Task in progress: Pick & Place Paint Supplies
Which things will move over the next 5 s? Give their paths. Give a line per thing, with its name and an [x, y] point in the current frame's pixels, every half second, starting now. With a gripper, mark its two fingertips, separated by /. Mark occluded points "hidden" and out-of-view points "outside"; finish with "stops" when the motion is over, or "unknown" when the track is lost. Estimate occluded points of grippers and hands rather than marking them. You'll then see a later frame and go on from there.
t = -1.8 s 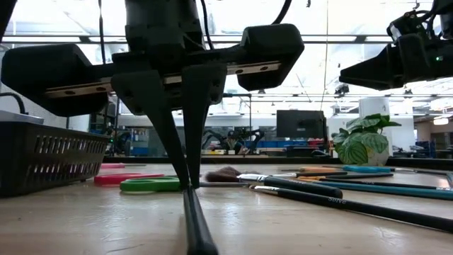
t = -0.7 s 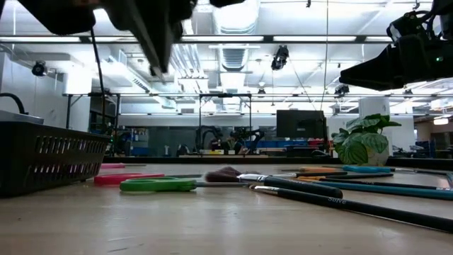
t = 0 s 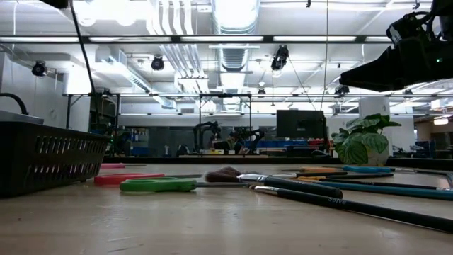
robot's left gripper: outside outside outside outside outside outside outside [82, 26]/[100, 14] [174, 61]/[192, 52] [212, 76]/[228, 69] [262, 121]/[279, 111]

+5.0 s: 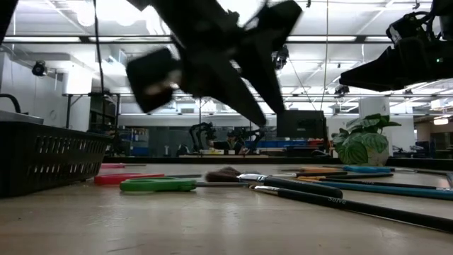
thin black paintbrush with silver ferrule: [354, 207] [354, 207] [354, 207] [355, 206] [325, 216] [280, 219] [233, 221] [208, 222] stops
robot's left gripper: [266, 123]/[283, 113] [268, 150]/[284, 140] [262, 175]/[280, 165] [259, 188]/[277, 178] [264, 186]/[271, 182] [267, 183]/[270, 181] [266, 183]/[269, 182] [265, 184]/[268, 182] [264, 185]/[270, 182] [259, 190]/[276, 181] [259, 189]/[277, 181]

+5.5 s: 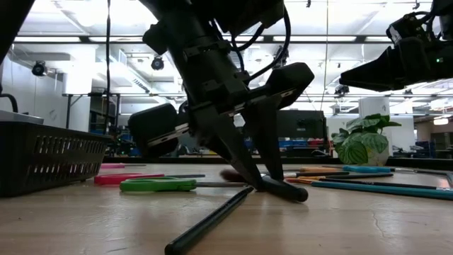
thick brush with fluffy brown bristles: [265, 183] [267, 183] [268, 183] [262, 177] [249, 132] [236, 80] hidden hidden hidden hidden hidden
robot's left gripper: [260, 193]/[276, 184] [266, 191]/[273, 188] [266, 192]/[273, 188] [261, 180]/[267, 177] [263, 143]/[269, 140] [231, 85]/[237, 81] [180, 31]/[185, 25] outside outside outside outside

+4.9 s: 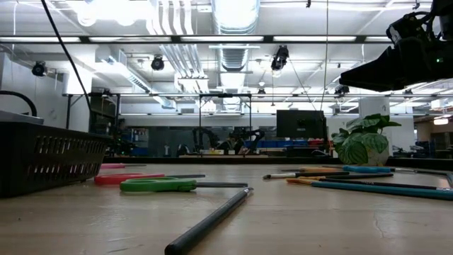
robot's left gripper: outside outside outside outside outside outside [86, 65]/[117, 46] [189, 115]/[219, 101] [199, 140]/[231, 127] [231, 171]/[266, 161] [227, 183]/[260, 176]

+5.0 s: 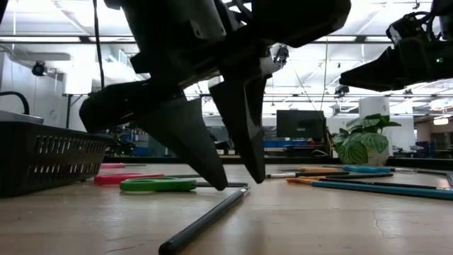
thin black paintbrush with silver ferrule: [203, 222] [197, 218] [191, 215] hidden hidden hidden hidden hidden hidden hidden hidden
robot's left gripper: [227, 183]/[260, 176] [225, 201]/[252, 197] [240, 200]/[241, 200] [239, 195]/[241, 195] [239, 138]/[241, 137] [136, 30]/[137, 29] outside outside outside outside outside

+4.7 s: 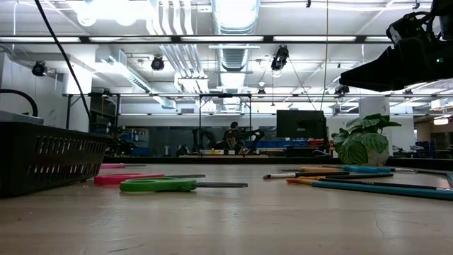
robot's left gripper: outside outside outside outside outside [159, 7]/outside [249, 7]/outside outside outside outside [244, 1]/outside

